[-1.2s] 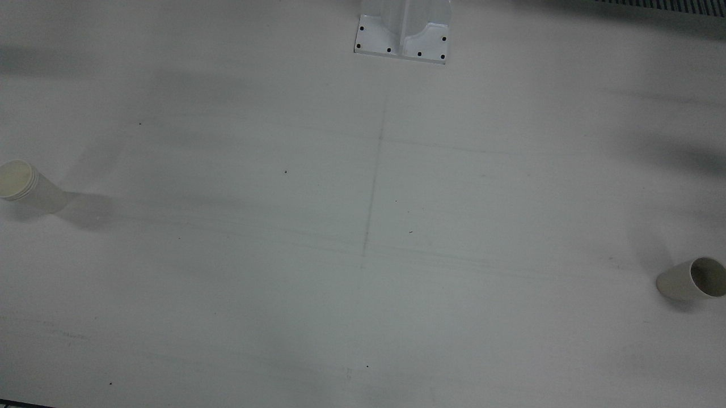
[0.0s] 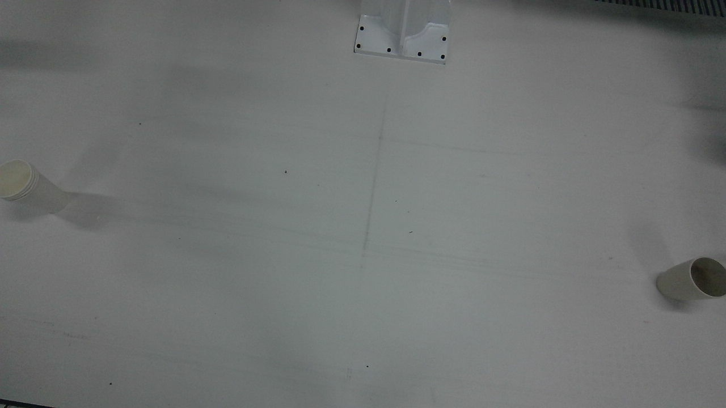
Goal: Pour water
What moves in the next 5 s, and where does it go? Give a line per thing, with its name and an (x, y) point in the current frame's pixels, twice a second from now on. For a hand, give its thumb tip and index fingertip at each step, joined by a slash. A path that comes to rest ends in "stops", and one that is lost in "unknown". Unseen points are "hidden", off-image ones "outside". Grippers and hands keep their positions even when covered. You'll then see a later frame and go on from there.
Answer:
beige cup: (693, 280) (693, 280) (693, 280) (693, 280) (693, 280) (694, 282) (695, 285) (696, 288) (692, 286) (685, 280) (676, 274)
right robot hand: outside outside outside (707, 242)/(722, 332) (687, 243)/(713, 336) (681, 250)/(705, 326) (678, 259)/(696, 313) (675, 268)/(688, 300) (670, 267)/(682, 294) (663, 262)/(675, 289) (653, 255)/(665, 282)

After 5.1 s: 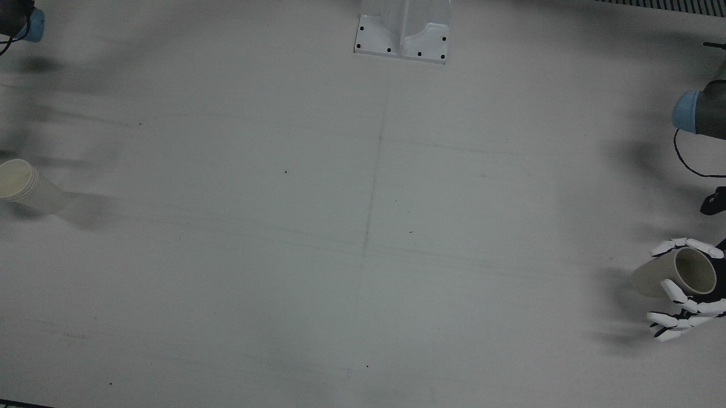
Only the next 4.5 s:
stack of white paper cups: (33, 188) (51, 193) (69, 199) (75, 193) (64, 171) (26, 141) (84, 111) (177, 113) (272, 118) (339, 122)
beige cup: (675, 273) (681, 270) (686, 268) (686, 260) (678, 245) (582, 235) (521, 222) (511, 214) (506, 208) (503, 203)
left robot hand: outside outside outside (66, 161)/(72, 202) (57, 137)/(54, 176) (76, 127)/(10, 186) (156, 112)/(46, 93) (227, 105)/(158, 99) (295, 98)/(278, 122) (344, 94)/(363, 138)
right robot hand: (652, 254)/(664, 281) (658, 252)/(671, 279) (663, 249)/(678, 278) (662, 241)/(678, 269) (653, 224)/(668, 252) (562, 212)/(561, 239) (506, 200)/(495, 223) (496, 193)/(483, 215) (490, 186)/(478, 208) (487, 181)/(474, 203)

